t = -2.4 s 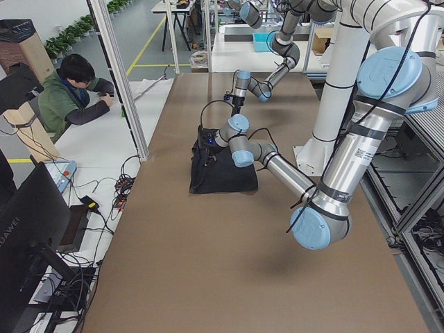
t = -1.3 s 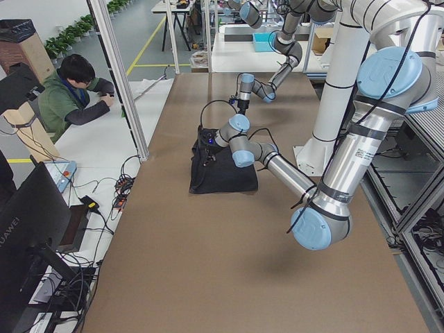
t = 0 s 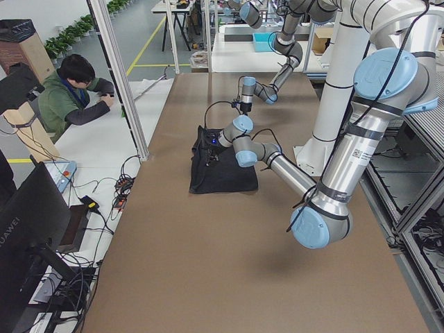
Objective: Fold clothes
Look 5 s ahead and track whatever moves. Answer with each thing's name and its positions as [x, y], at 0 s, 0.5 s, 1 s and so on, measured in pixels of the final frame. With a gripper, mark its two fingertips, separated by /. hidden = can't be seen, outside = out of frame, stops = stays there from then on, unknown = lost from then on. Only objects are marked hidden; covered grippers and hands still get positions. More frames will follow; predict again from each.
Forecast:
black garment: [223, 161] [229, 161] [235, 161] [241, 162] [245, 162] stops
left gripper: [207, 166]/[216, 161] [207, 168]/[217, 163] [207, 170]/[217, 165] [207, 173]/[217, 167] [215, 173]/[225, 168] [230, 180]/[240, 174] [246, 186]/[255, 181] [246, 196]/[255, 191] [247, 199]/[254, 194] stops
right gripper: [243, 129]/[244, 128] [257, 129]/[258, 128] [270, 129]/[271, 128] [283, 128]/[285, 128] [274, 131]/[275, 128] [262, 127]/[264, 123] [251, 122]/[253, 119] stops

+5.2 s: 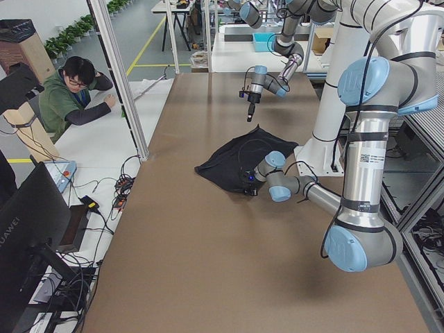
black garment: [245, 161] [242, 160] [239, 159] [235, 159] [228, 158] [224, 158] [222, 159] stops
left gripper: [248, 195]/[250, 194] [232, 186]/[235, 185] [216, 178]/[219, 177] [200, 170]/[203, 168] [185, 164]/[188, 163] [178, 161]/[182, 159] [180, 162]/[185, 159] [182, 163]/[189, 158] [184, 166]/[193, 160] [187, 168]/[196, 164] [188, 170]/[196, 165]
right gripper: [248, 122]/[250, 119] [248, 122]/[250, 118] [248, 122]/[250, 118] [248, 121]/[250, 118] [247, 121]/[249, 118] [246, 122]/[248, 119] [243, 124]/[245, 120] [240, 125]/[242, 122] [246, 129]/[245, 125] [257, 135]/[252, 129] [262, 138]/[257, 132]

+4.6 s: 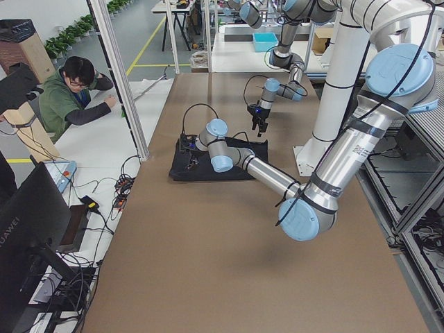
left gripper: [188, 169]/[196, 164] [188, 170]/[196, 165] [187, 172]/[195, 166] [186, 173]/[195, 167] [185, 173]/[194, 167] [184, 173]/[193, 168] [183, 173]/[192, 168] [181, 174]/[190, 168] [179, 174]/[189, 168] [178, 173]/[187, 168] [178, 170]/[188, 165]
right gripper: [260, 137]/[254, 130] [263, 139]/[258, 133] [266, 142]/[261, 136] [269, 143]/[264, 138] [268, 139]/[264, 135] [267, 135]/[264, 133] [266, 132]/[264, 131] [264, 132]/[264, 131] [263, 133]/[264, 130] [258, 132]/[259, 129] [236, 130]/[237, 126]

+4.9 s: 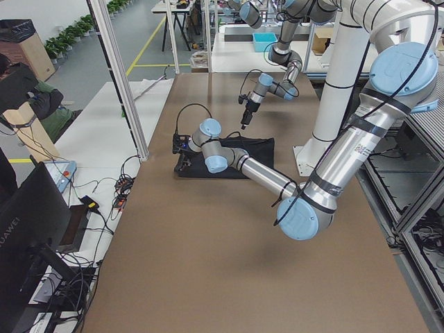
left gripper: [178, 171]/[188, 165] [178, 168]/[188, 163] [175, 165]/[184, 159] [173, 162]/[182, 157] stops
right gripper: [242, 130]/[243, 126] [220, 131]/[220, 127] [204, 135]/[205, 130] [193, 138]/[194, 133] [191, 140]/[191, 135] [190, 140]/[191, 136] [189, 140]/[190, 136] stops

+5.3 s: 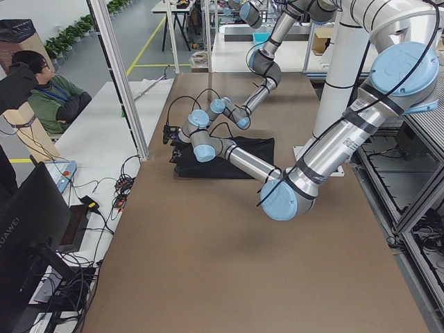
right gripper: [189, 139]/[189, 135] [189, 137]/[190, 133] [190, 136]/[191, 132] [189, 138]/[190, 135] [189, 139]/[189, 137] [190, 137]/[191, 136] [194, 134]/[195, 132] [198, 130]/[199, 129] [200, 129]/[201, 127] [202, 128]/[202, 125] [205, 130]/[205, 126]

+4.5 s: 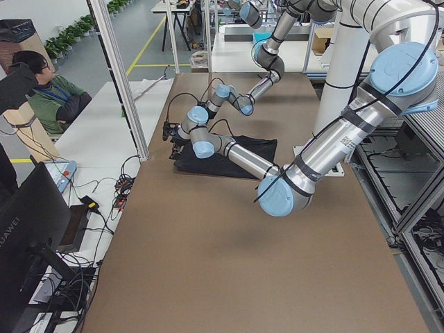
right gripper: [202, 128]/[203, 125] [205, 130]/[205, 126] [208, 132]/[208, 128] [212, 130]/[213, 126] [216, 128]/[217, 124] [220, 136]/[220, 133] [221, 137]/[222, 135] [226, 133]/[227, 130] [229, 130]/[230, 127] [227, 134]/[228, 131] [226, 136]/[227, 133]

